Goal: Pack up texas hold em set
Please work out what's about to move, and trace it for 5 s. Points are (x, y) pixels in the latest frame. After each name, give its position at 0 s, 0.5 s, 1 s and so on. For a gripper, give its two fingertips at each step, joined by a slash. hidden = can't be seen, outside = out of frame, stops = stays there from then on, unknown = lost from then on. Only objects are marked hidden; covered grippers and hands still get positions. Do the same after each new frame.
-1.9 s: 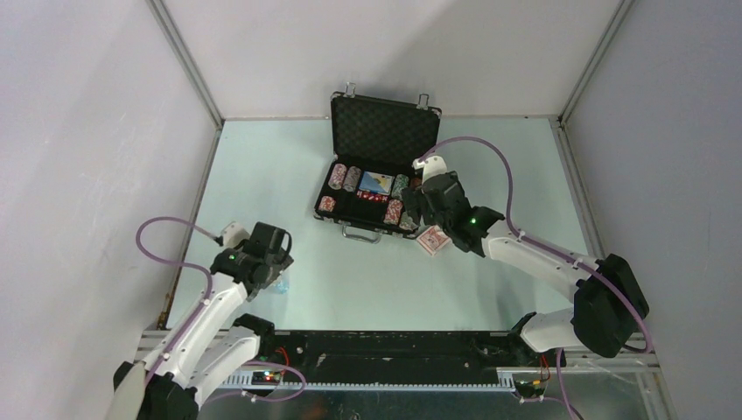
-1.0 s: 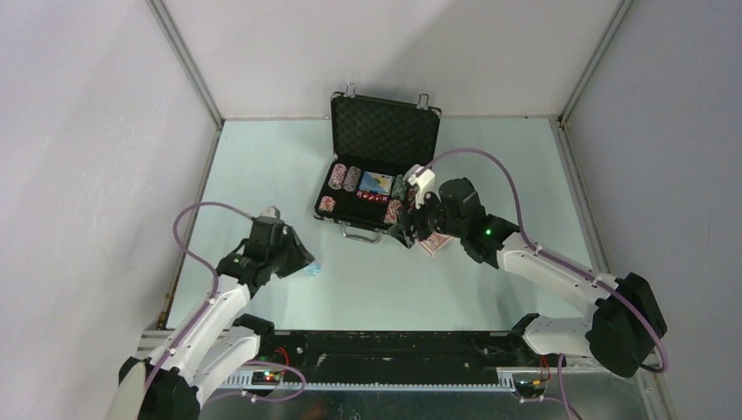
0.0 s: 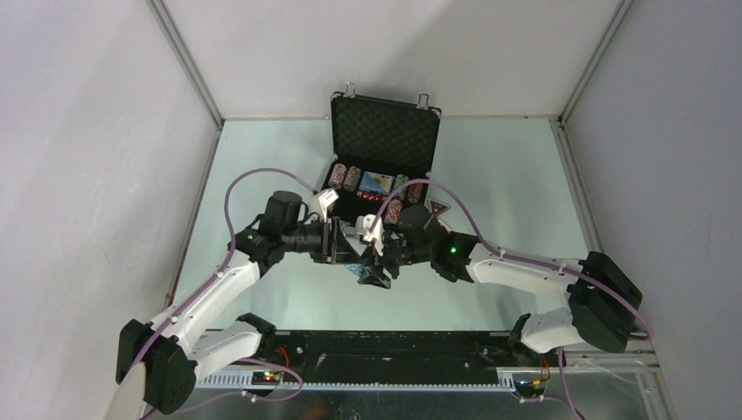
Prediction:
light blue chip stack: (356, 268) (356, 265) (357, 262) (358, 248) hidden hidden hidden (343, 202) stops
robot's left gripper: (354, 259)/(361, 260) (357, 257)/(363, 258) (356, 258)/(362, 260) (324, 236)/(346, 236) (283, 235)/(310, 227) (280, 234)/(306, 224) (275, 236)/(297, 223) (275, 235)/(293, 223) (291, 232)/(314, 221) (292, 228)/(315, 219) (282, 232)/(308, 223)
robot's right gripper: (358, 281)/(360, 259) (351, 279)/(355, 259) (350, 273)/(354, 260) (354, 258)/(361, 247) (342, 208)/(355, 206) (337, 193)/(350, 195) (341, 199)/(354, 203) (339, 192)/(365, 200) (400, 197)/(432, 207) (435, 231)/(463, 243) (431, 231)/(456, 244)

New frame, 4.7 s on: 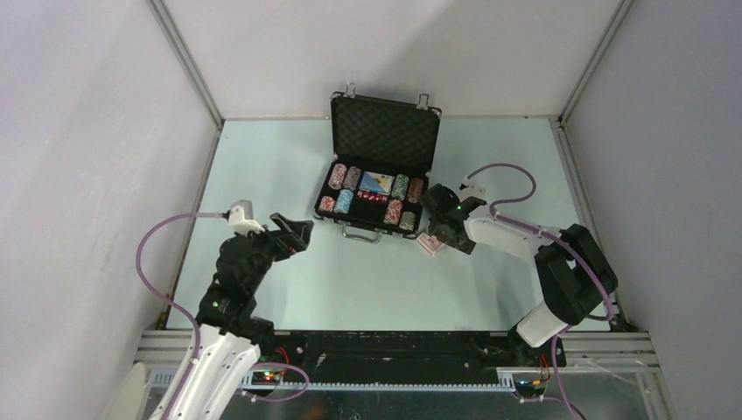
red card deck: (435, 238) (435, 238) (435, 238) (435, 238) (435, 238) (435, 238) (435, 238) (435, 238) (437, 238) (442, 229) (430, 212)
robot's right gripper: (436, 233)/(462, 245) (431, 234)/(452, 244) (434, 228)/(453, 237) (408, 202)/(428, 207) (371, 172)/(391, 172) (370, 177)/(400, 176) (430, 192)/(461, 206) (430, 221)/(457, 238) (430, 231)/(451, 244) (436, 215)/(459, 223) (419, 198)/(442, 192)

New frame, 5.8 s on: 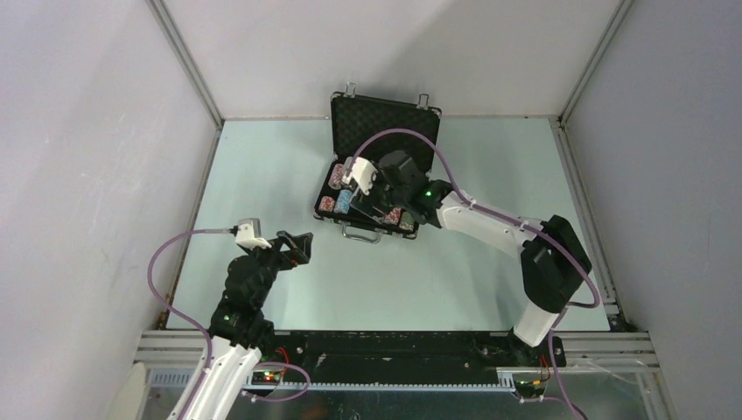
robot's right gripper: (364, 208)/(373, 186) (363, 211)/(369, 188) (362, 218)/(365, 195) (363, 220)/(364, 198) (364, 214)/(365, 193) (364, 217)/(367, 190) (376, 193)/(384, 179) (415, 182)/(444, 171) (437, 183)/(469, 180) (431, 195)/(461, 191) (430, 209)/(459, 205)

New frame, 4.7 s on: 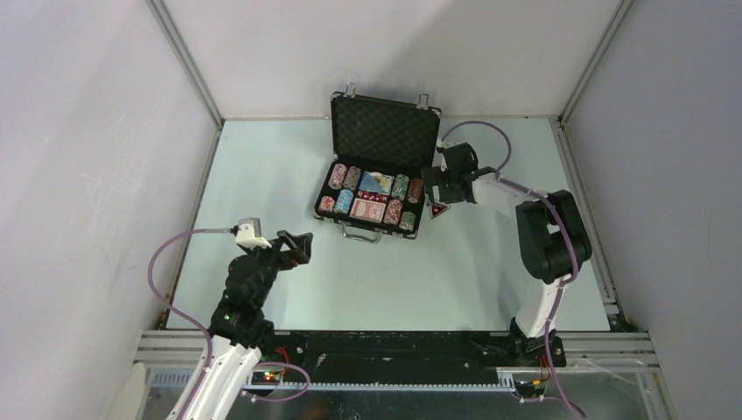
triangular all-in marker: (438, 209) (439, 209) (439, 208) (437, 206) (410, 195) (367, 207) stops
robot's right gripper: (429, 201)/(458, 196) (430, 210)/(458, 206) (427, 207)/(451, 203) (434, 201)/(452, 198) (407, 186)/(426, 180) (359, 198)/(384, 185) (389, 187)/(418, 178) (395, 184)/(418, 179) (367, 221)/(378, 217) (364, 220)/(372, 218) (370, 212)/(373, 212)

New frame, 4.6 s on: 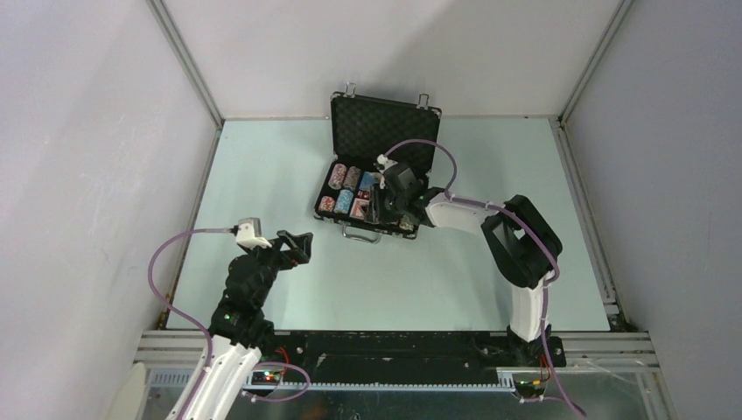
black poker case: (378, 166) (378, 166) (378, 166) (378, 164) (365, 170) (359, 189) (359, 189) (359, 189) (359, 189) (363, 190) (376, 194)
robot's left gripper: (283, 238)/(309, 233) (283, 238)/(309, 233) (283, 238)/(309, 233) (283, 237)/(309, 232) (283, 236)/(309, 231) (285, 238)/(311, 233) (286, 241)/(312, 235) (276, 198)/(299, 184) (304, 187)/(317, 177) (310, 192)/(320, 187) (338, 199)/(348, 197)
robot's right gripper: (366, 218)/(373, 218) (373, 210)/(380, 210) (421, 162)/(429, 162) (442, 134)/(450, 137) (418, 122)/(432, 124) (400, 175)/(412, 172) (403, 178)/(430, 174) (399, 189)/(420, 193) (395, 198)/(410, 202) (404, 208)/(412, 210) (409, 246)/(419, 246)

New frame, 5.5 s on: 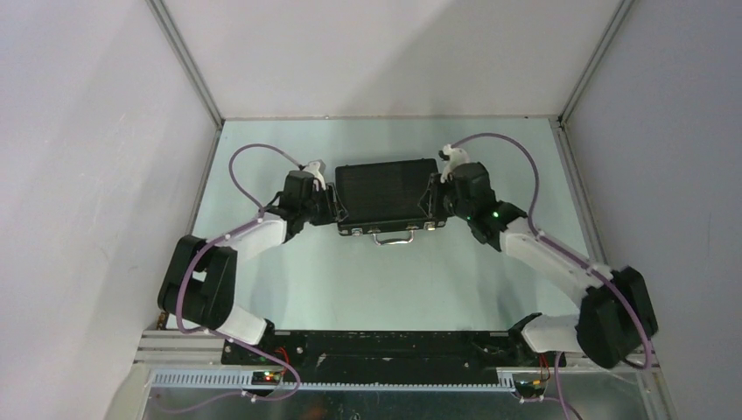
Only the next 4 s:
robot's left gripper: (335, 215)/(347, 213) (333, 223)/(344, 223) (349, 228)/(349, 228) (346, 246)/(346, 246) (354, 216)/(354, 216) (359, 236)/(359, 236) (353, 243)/(353, 243) (356, 244)/(356, 244) (352, 236)/(352, 236)

